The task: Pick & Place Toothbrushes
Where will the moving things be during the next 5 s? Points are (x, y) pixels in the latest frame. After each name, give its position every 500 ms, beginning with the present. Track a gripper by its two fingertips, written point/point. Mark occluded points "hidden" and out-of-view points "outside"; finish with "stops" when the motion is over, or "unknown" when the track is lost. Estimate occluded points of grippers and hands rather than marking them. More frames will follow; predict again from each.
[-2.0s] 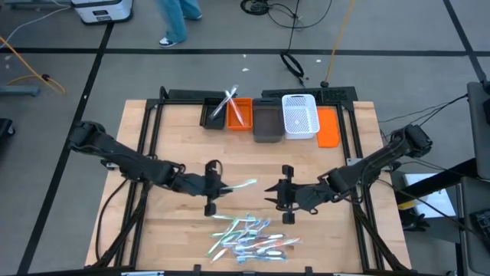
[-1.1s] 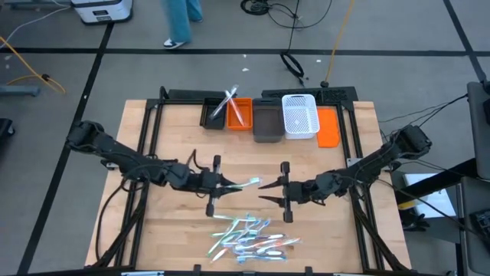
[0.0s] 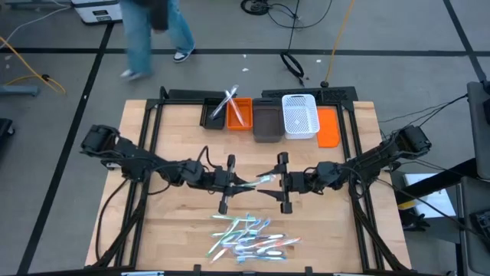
green toothbrush: (255, 182) (257, 180) (258, 178) (260, 175) (265, 162) (279, 138) (294, 120) (301, 117) (300, 120) stops
robot's left gripper: (255, 187)/(255, 187) (258, 185)/(258, 186) (258, 185)/(258, 187) (255, 179)/(255, 182) (241, 166)/(241, 178) (240, 167)/(241, 179) (241, 167)/(241, 179) (240, 167)/(241, 179) (241, 169)/(242, 181) stops
robot's right gripper: (257, 190)/(257, 177) (253, 184)/(253, 177) (253, 181)/(253, 180) (253, 179)/(253, 178) (263, 162)/(263, 162) (281, 133)/(282, 132) (292, 115)/(293, 114) (302, 108)/(303, 108) (303, 110)/(303, 109) (306, 115)/(307, 114) (305, 115)/(308, 113)

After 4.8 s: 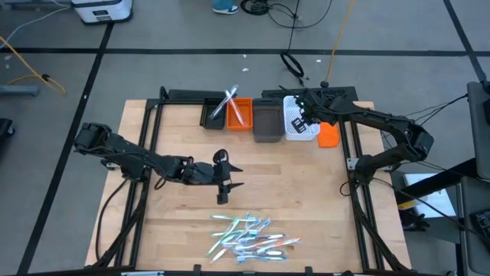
green toothbrush: (234, 219) (234, 219) (234, 219) (234, 219) (234, 219) (234, 219) (234, 220) (234, 220) (236, 211) (238, 185) (240, 170)
robot's left gripper: (243, 171)/(244, 183) (243, 171)/(244, 183) (240, 172)/(241, 184) (235, 184)/(234, 196) (222, 192)/(221, 203) (225, 205)/(223, 215) (225, 213)/(223, 224) (226, 213)/(225, 221) (228, 212)/(228, 212) (232, 187)/(232, 188) (235, 169)/(235, 169)
robot's right gripper: (306, 115)/(307, 114) (303, 115)/(308, 112) (299, 118)/(305, 114) (281, 132)/(284, 127) (266, 151)/(268, 145) (262, 159)/(264, 153) (262, 162)/(264, 155) (260, 161)/(262, 155) (260, 162)/(262, 155) (260, 162)/(262, 155) (256, 163)/(257, 156)

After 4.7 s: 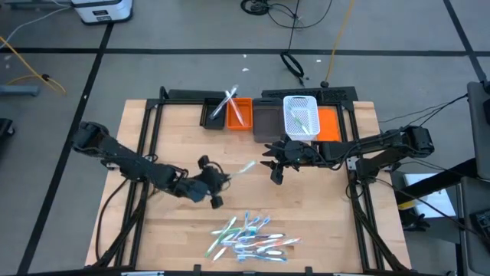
green toothbrush: (238, 172) (241, 169) (244, 165) (247, 161) (255, 151) (264, 141) (275, 131) (288, 119) (296, 112) stops
robot's left gripper: (231, 176)/(231, 177) (237, 167)/(237, 167) (242, 166)/(242, 166) (242, 166)/(242, 167) (244, 164)/(246, 168) (239, 164)/(240, 170) (238, 167)/(239, 173) (238, 168)/(239, 175) stops
robot's right gripper: (260, 162)/(262, 155) (252, 163)/(253, 155) (249, 165)/(249, 157) (249, 162)/(249, 155) (249, 160)/(249, 160) (260, 145)/(260, 145) (282, 122)/(283, 121) (297, 108)/(298, 108) (301, 107)/(302, 107) (301, 109)/(301, 108) (301, 111)/(303, 111)

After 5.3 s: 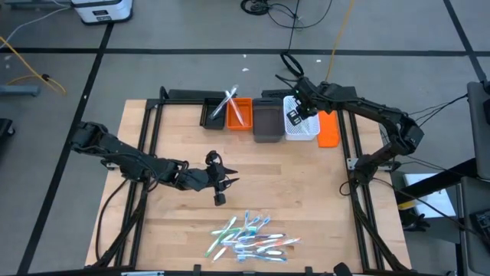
green toothbrush: (221, 237) (221, 237) (221, 237) (221, 237) (221, 237) (221, 237) (222, 238) (222, 236) (223, 224) (223, 212) (230, 195)
robot's left gripper: (238, 172)/(239, 178) (237, 172)/(238, 179) (233, 181)/(234, 187) (223, 191)/(224, 196) (223, 212)/(223, 217) (225, 220)/(226, 225) (226, 226)/(226, 231) (229, 226)/(229, 227) (230, 223)/(230, 223) (230, 206)/(230, 206) (235, 190)/(235, 190)
robot's right gripper: (300, 112)/(304, 110) (299, 112)/(303, 110) (277, 128)/(279, 125) (265, 161)/(266, 157) (261, 178)/(261, 174) (261, 179)/(261, 175) (260, 179)/(260, 175) (259, 179)/(259, 174) (261, 177)/(261, 173) (261, 177)/(261, 173) (256, 175)/(256, 171)

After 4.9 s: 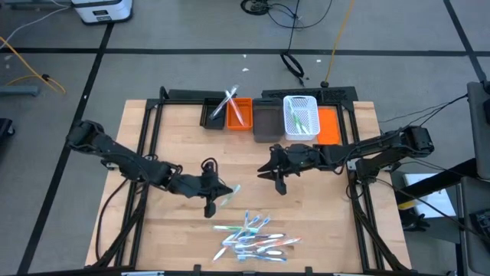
green toothbrush: (229, 197) (234, 187) (240, 178) (243, 174) (246, 171) (249, 164) (253, 155) (279, 123) (299, 112) (304, 112) (305, 115)
robot's left gripper: (233, 191)/(233, 191) (239, 178)/(239, 178) (241, 172)/(241, 172) (241, 171)/(241, 171) (244, 171)/(244, 171) (242, 169)/(243, 172) (232, 170)/(235, 180) (231, 178)/(232, 188) stops
robot's right gripper: (257, 176)/(257, 172) (253, 177)/(252, 172) (246, 175)/(246, 170) (244, 172)/(243, 166) (243, 168)/(243, 167) (243, 167)/(243, 167) (250, 153)/(250, 152) (275, 118)/(275, 117) (292, 98)/(293, 98) (303, 98)/(304, 97) (306, 102)/(307, 102)

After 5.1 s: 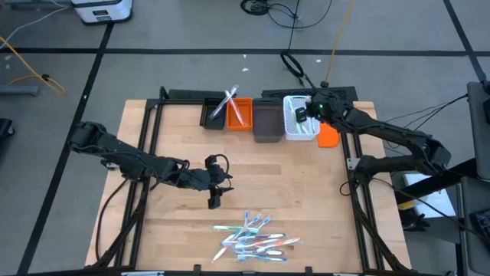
dark blue and white toothbrush: (263, 237) (263, 237) (263, 237) (263, 237) (263, 237) (263, 237) (263, 237) (262, 236) (260, 233) (259, 230) (260, 223)
robot's right gripper: (306, 102)/(307, 102) (304, 105)/(306, 104) (302, 105)/(308, 103) (292, 109)/(298, 106) (275, 136)/(279, 131) (275, 179)/(275, 172) (279, 211)/(279, 204) (273, 232)/(272, 224) (269, 236)/(269, 228) (270, 232)/(270, 231) (269, 227)/(269, 226)

